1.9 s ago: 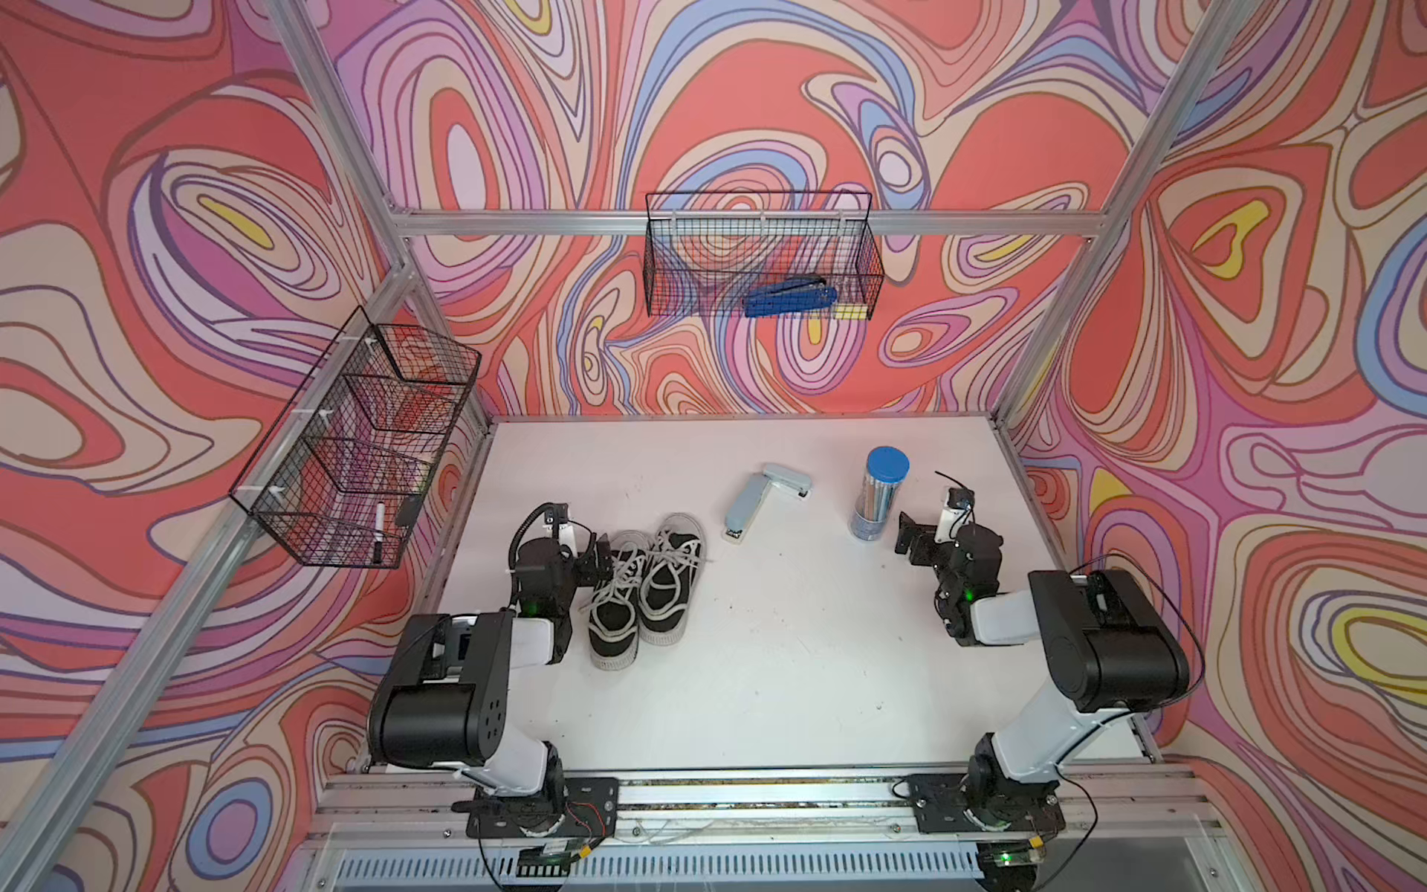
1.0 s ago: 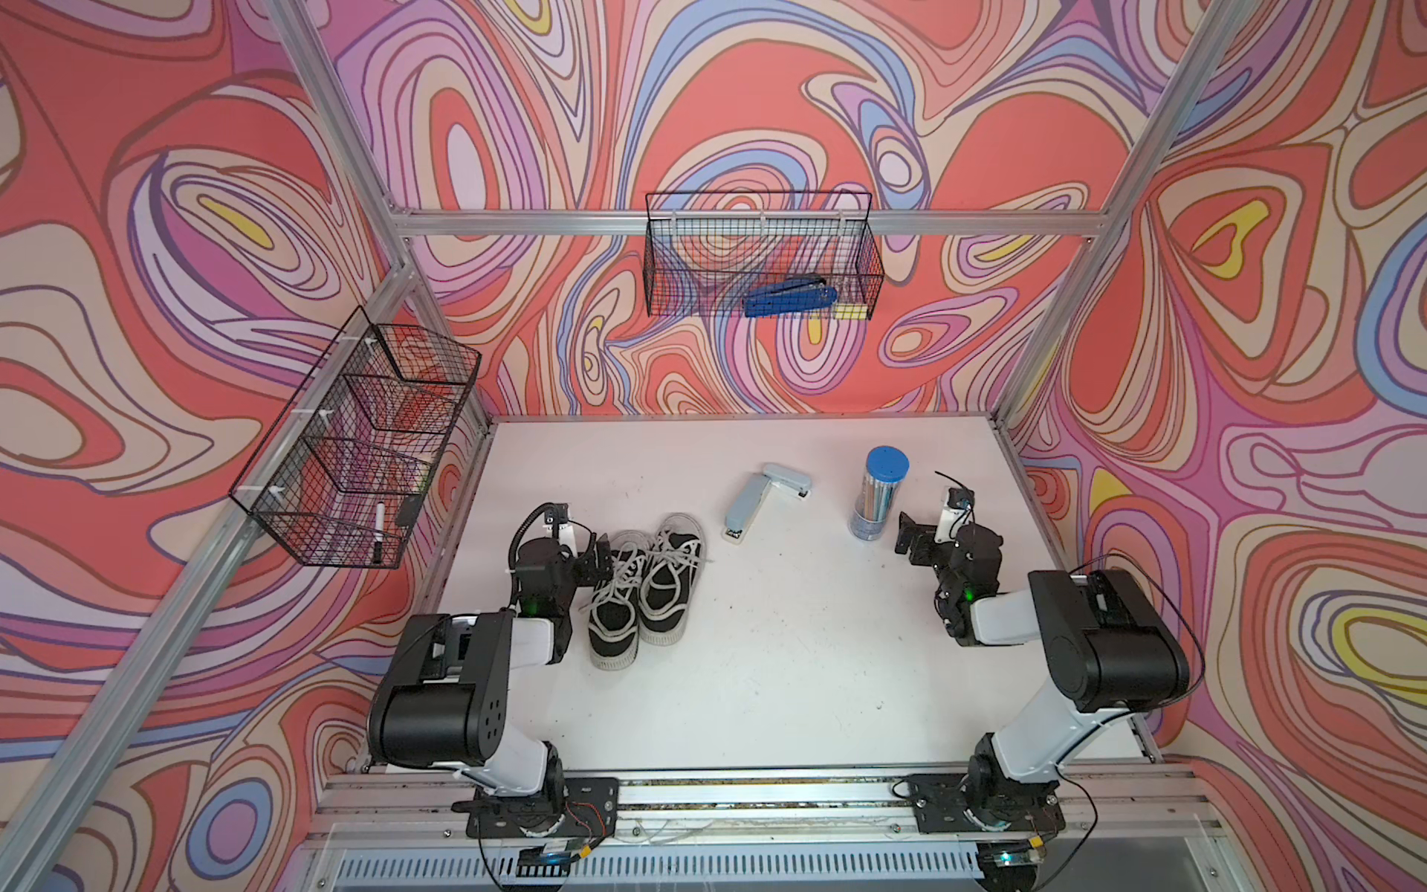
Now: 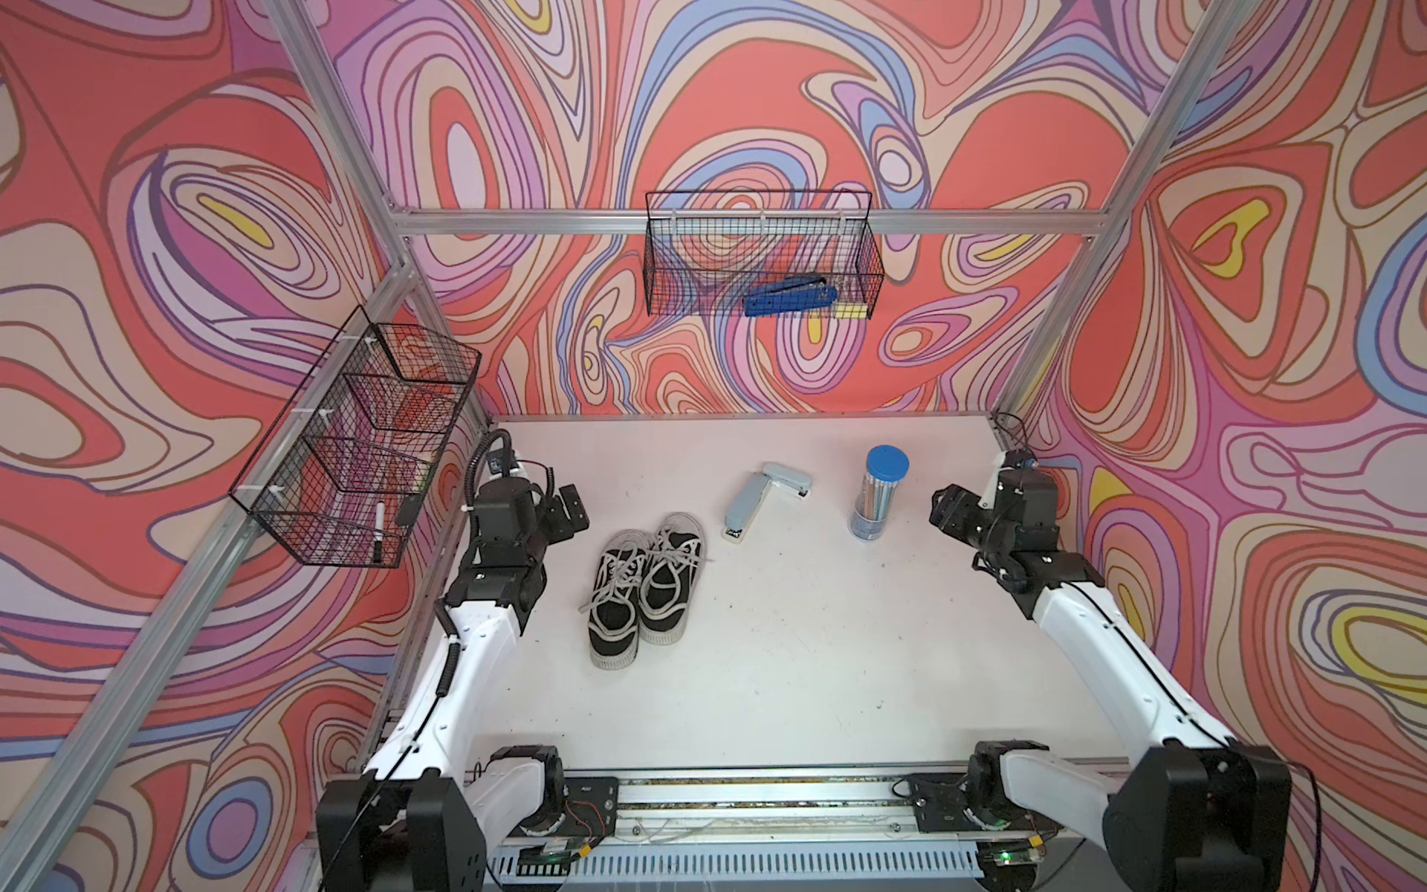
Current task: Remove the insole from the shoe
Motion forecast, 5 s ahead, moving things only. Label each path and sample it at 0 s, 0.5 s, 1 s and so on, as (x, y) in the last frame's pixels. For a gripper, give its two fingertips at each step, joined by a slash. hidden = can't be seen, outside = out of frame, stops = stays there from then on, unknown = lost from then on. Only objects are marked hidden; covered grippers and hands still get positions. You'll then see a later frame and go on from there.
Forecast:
black sneaker with grey laces: (671, 578) (671, 578) (671, 578) (671, 578) (681, 587) (740, 620) stops
robot's left gripper: (518, 507)/(574, 490) (566, 570)/(606, 557) (554, 584)/(593, 564) (555, 586)/(593, 566) (578, 592)/(606, 575) (635, 613)/(666, 601) (653, 624)/(685, 612) (694, 647)/(723, 645) (720, 641)/(752, 645) (729, 650)/(736, 651) (720, 632)/(720, 632)
robot's right gripper: (934, 495)/(969, 512) (843, 578)/(869, 589) (676, 601)/(708, 604) (667, 593)/(693, 595) (699, 595)/(700, 595) (763, 621)/(764, 622) (767, 617)/(787, 618) (774, 584)/(791, 584) (787, 579)/(803, 574) (816, 578)/(831, 575) (801, 600)/(810, 594)

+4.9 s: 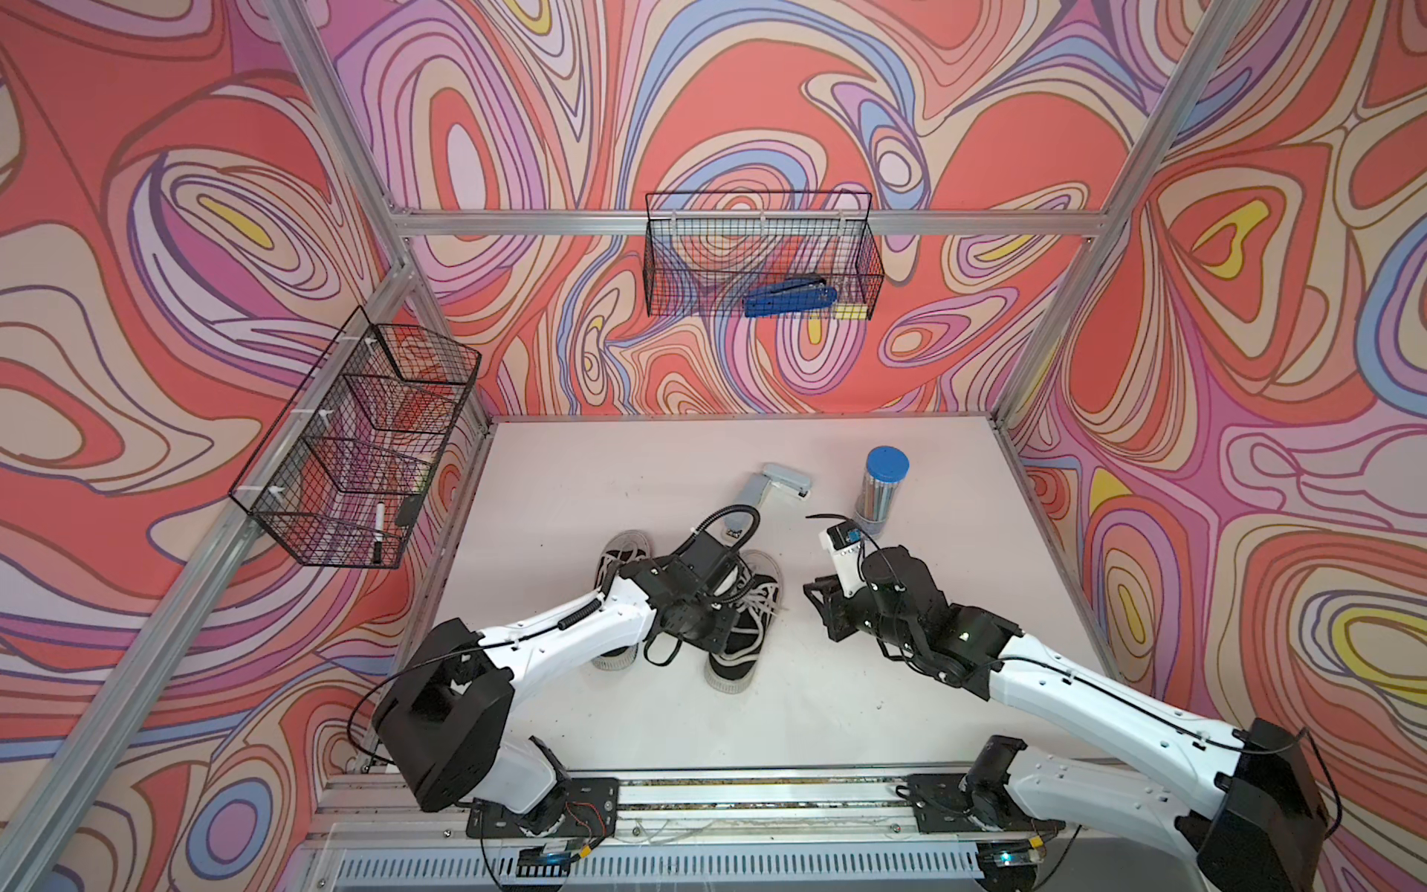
robot's left gripper: (723, 634)/(723, 634) (715, 619)/(726, 626) (696, 615)/(715, 622) (699, 621)/(722, 627) (704, 622)/(727, 628) (707, 627)/(729, 632) (720, 632)/(721, 633) (721, 628)/(721, 628) (717, 619)/(717, 619) (696, 628)/(696, 628) (693, 626)/(693, 626)
robot's right gripper: (804, 589)/(815, 584) (773, 623)/(780, 614) (760, 627)/(767, 617) (759, 616)/(769, 605) (759, 621)/(768, 609) (755, 618)/(763, 608) (759, 608)/(759, 607) (781, 586)/(782, 586) (790, 548)/(790, 547) (821, 535)/(822, 535) (887, 526)/(888, 526)

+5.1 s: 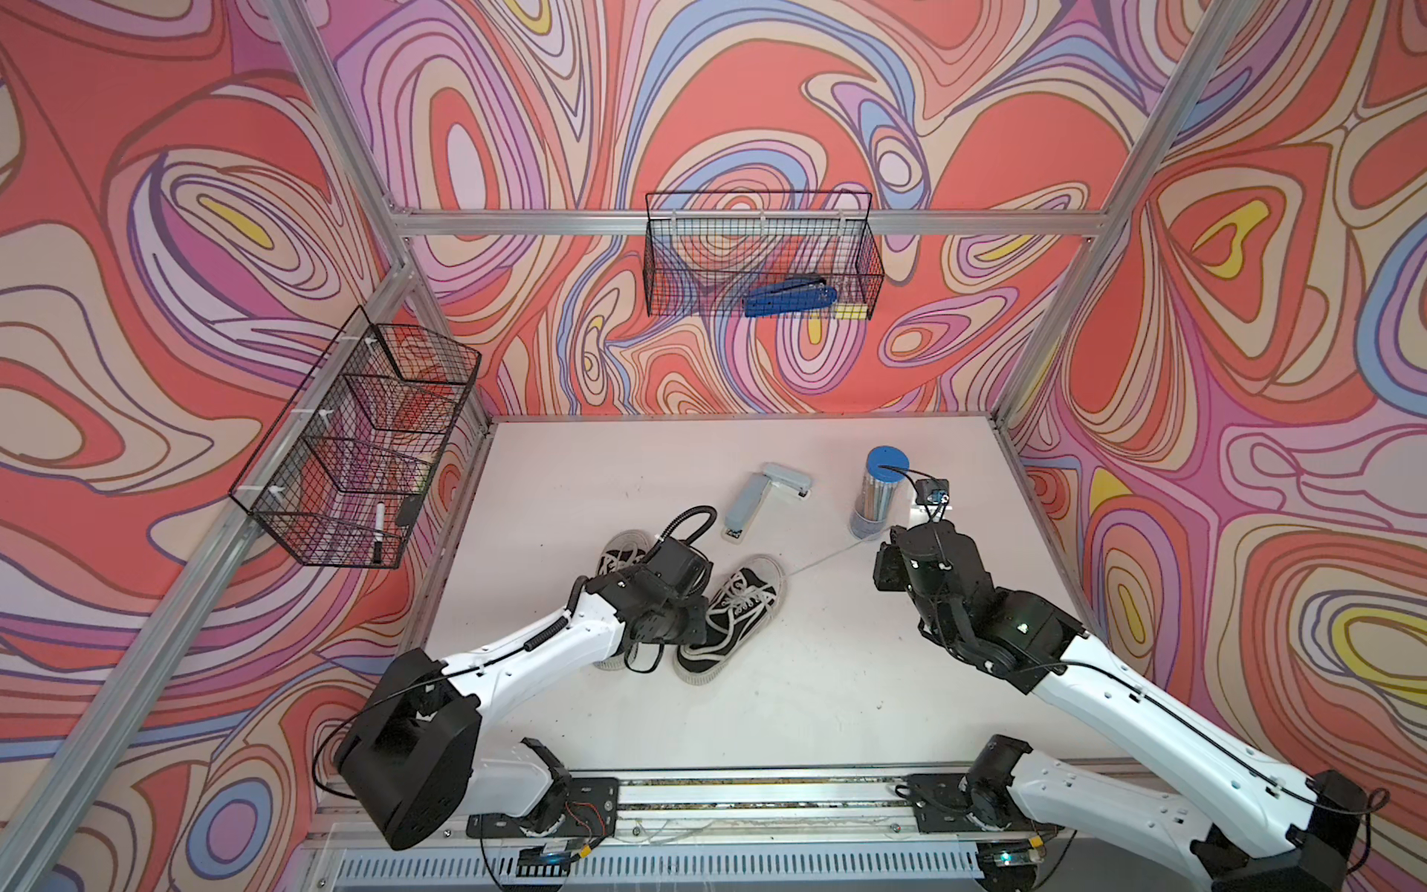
robot's left gripper: (693, 626)/(693, 626) (685, 627)/(685, 627) (693, 632)/(693, 632) (703, 646)/(703, 646) (706, 647)/(706, 647) (702, 647)/(702, 647) (720, 646)/(720, 646) stops
robot's right gripper: (894, 530)/(895, 530) (932, 529)/(933, 529) (859, 605)/(872, 607) (789, 588)/(819, 589) (724, 641)/(749, 639) (757, 631)/(758, 631) (755, 624)/(776, 628) (726, 568)/(747, 593) (729, 574)/(746, 607) stops

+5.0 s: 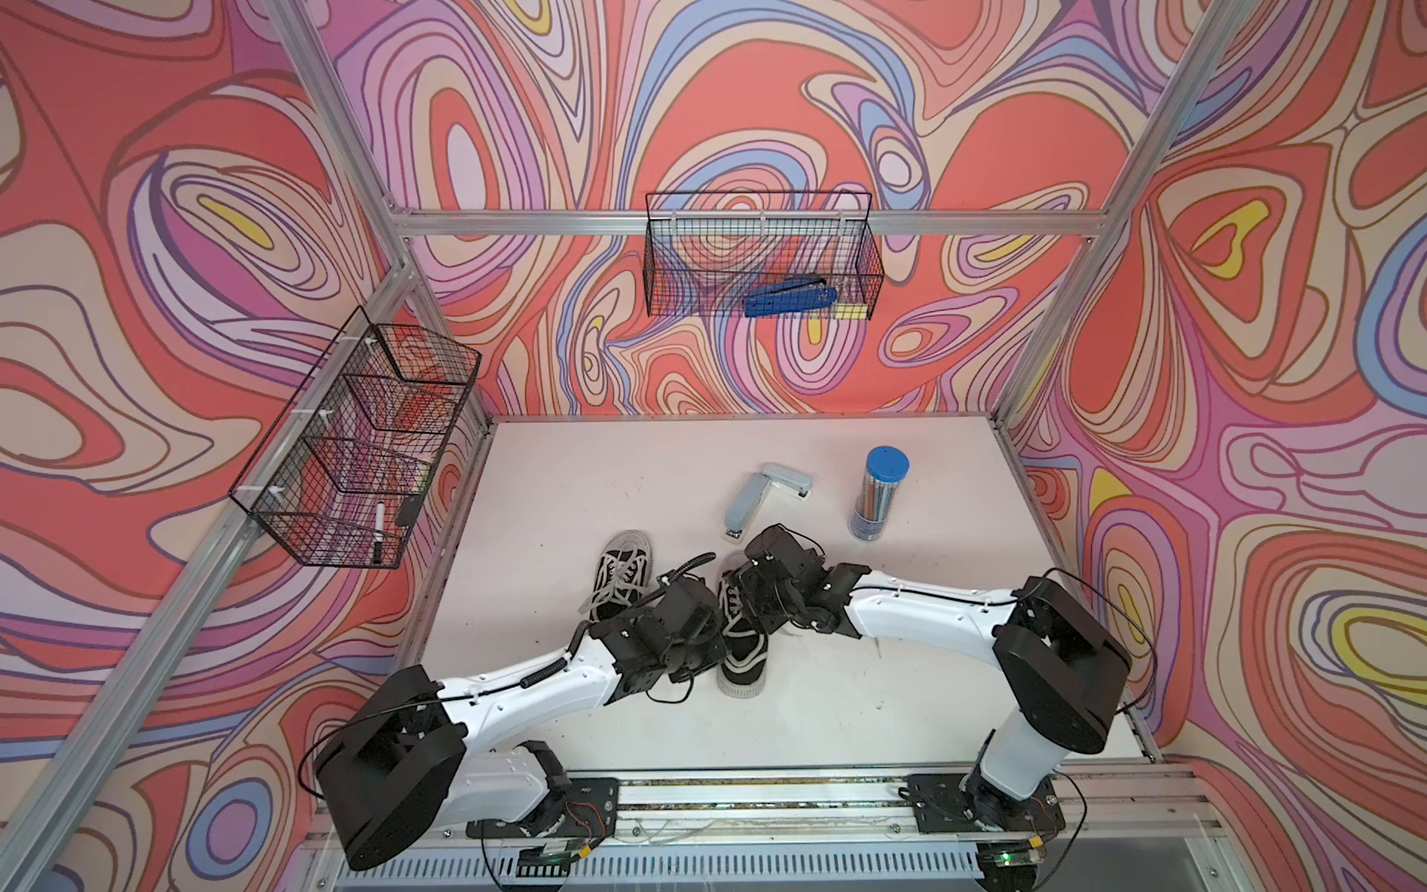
robot's left gripper: (727, 644)/(727, 644) (727, 642)/(727, 642) (728, 637)/(728, 637) (722, 639)/(722, 639) (701, 654)/(701, 654) (699, 665)/(699, 665) (716, 653)/(716, 653) (713, 652)/(713, 652) (740, 642)/(740, 642) stops
robot's right gripper: (727, 577)/(742, 606) (727, 561)/(743, 589) (727, 535)/(749, 561) (743, 486)/(767, 509) (746, 438)/(773, 457) (760, 455)/(785, 466) (728, 615)/(757, 613) (747, 632)/(752, 631) (773, 618)/(783, 617) (736, 613)/(749, 613) (744, 639)/(758, 638)

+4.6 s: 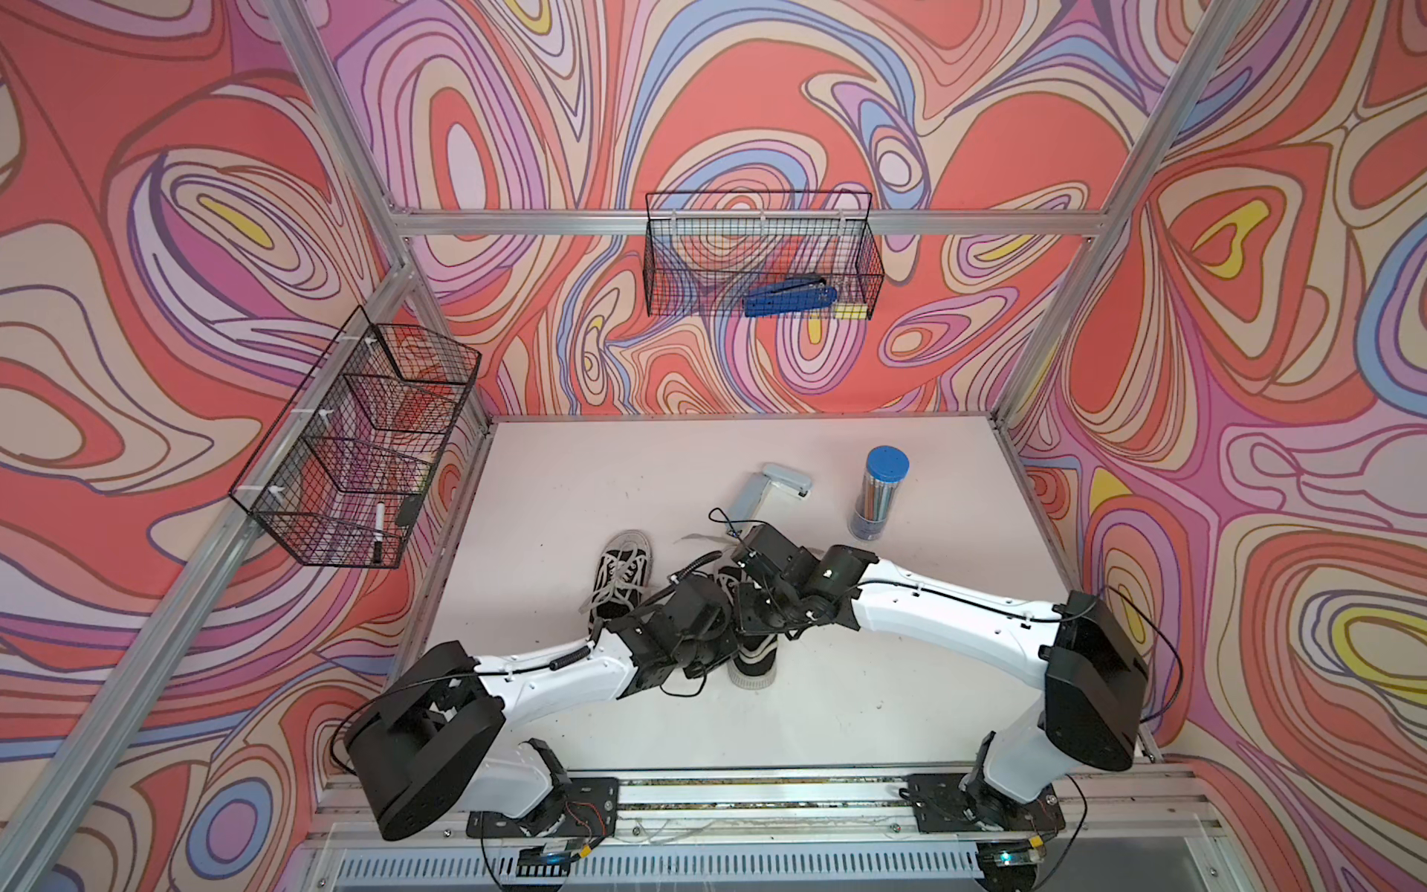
robot's left gripper: (742, 641)/(742, 641) (739, 640)/(739, 640) (733, 640)/(733, 640) (732, 640)/(732, 640) (732, 640)/(732, 640) (720, 638)/(724, 635) (694, 641)/(700, 637) (702, 666)/(703, 665) (704, 649)/(706, 647) (701, 639)/(709, 633) (708, 644)/(716, 639)
robot's right gripper: (737, 618)/(748, 618) (741, 643)/(757, 642) (740, 647)/(753, 647) (749, 643)/(750, 643) (746, 628)/(749, 628) (726, 642)/(744, 642) (720, 642)/(745, 642) (717, 645)/(736, 645) (716, 645)/(717, 645) stops

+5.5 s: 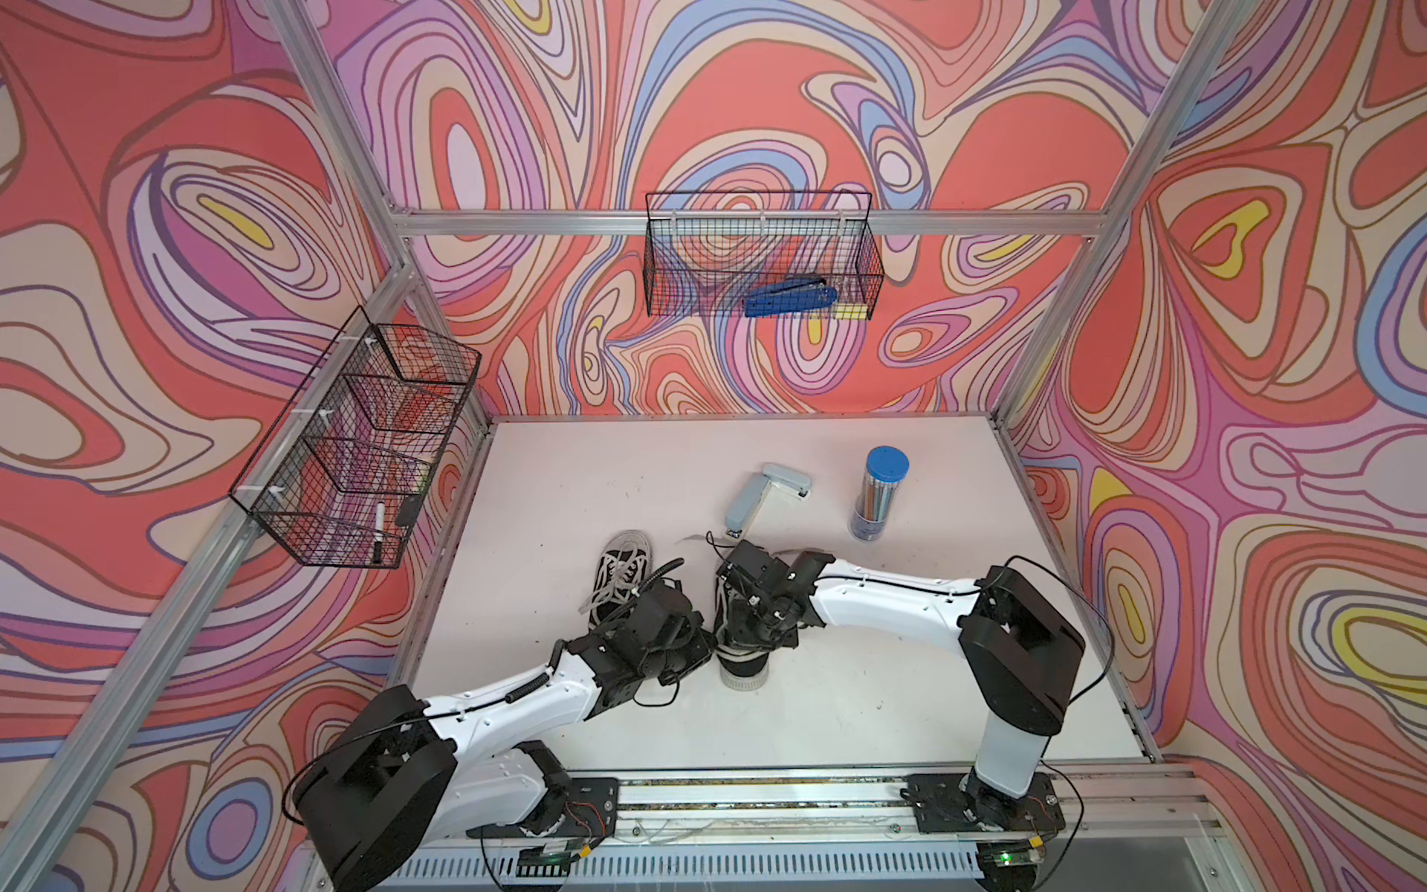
robot's right gripper: (743, 643)/(744, 643) (727, 636)/(747, 638) (727, 643)/(739, 643) (733, 637)/(733, 637) (740, 623)/(745, 623) (716, 647)/(743, 646) (729, 648)/(730, 648) (736, 635)/(736, 635) (745, 622)/(746, 622) (735, 617)/(735, 617) (739, 601)/(740, 601)

